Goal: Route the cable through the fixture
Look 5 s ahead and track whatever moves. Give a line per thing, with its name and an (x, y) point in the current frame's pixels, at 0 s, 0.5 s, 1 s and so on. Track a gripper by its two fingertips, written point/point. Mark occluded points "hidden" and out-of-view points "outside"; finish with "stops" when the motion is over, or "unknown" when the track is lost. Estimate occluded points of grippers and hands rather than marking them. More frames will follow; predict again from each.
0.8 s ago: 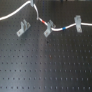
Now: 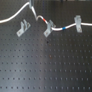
white cable with red and blue bands: (43, 19) (42, 19) (41, 20) (41, 19) (42, 19) (42, 18) (43, 17) (43, 17) (43, 18) (42, 19) (42, 21)
robot gripper: (31, 9)/(32, 9) (25, 14)/(27, 14) (19, 19)/(21, 18) (19, 18)/(20, 18) (21, 14)/(23, 14) (23, 14)/(24, 13) (24, 15)/(26, 15) (24, 18)/(26, 18) (23, 18)/(25, 18) (22, 18)/(24, 18) (21, 17)/(23, 17)

